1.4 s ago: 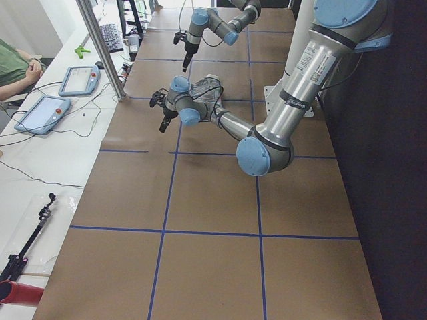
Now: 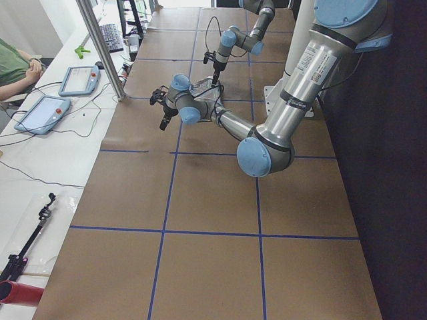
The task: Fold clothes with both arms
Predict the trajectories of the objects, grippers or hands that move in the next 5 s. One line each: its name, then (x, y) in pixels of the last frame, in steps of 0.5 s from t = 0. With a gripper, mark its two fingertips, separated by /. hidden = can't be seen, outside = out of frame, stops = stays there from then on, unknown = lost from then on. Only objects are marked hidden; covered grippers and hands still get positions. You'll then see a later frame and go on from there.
robot's left gripper: (163, 130)/(170, 118) (163, 129)/(170, 117) (165, 128)/(172, 116) (172, 129)/(180, 116) (165, 143)/(177, 131) (162, 149)/(175, 137) (155, 173)/(167, 158) (166, 216)/(174, 195) (181, 241)/(187, 217) (181, 245)/(186, 219) (180, 247)/(185, 221)
robot's right gripper: (213, 88)/(215, 79) (213, 88)/(215, 80) (207, 80)/(209, 73) (206, 58)/(207, 51) (210, 27)/(208, 20) (221, 10)/(219, 4) (227, 7)/(226, 2) stops

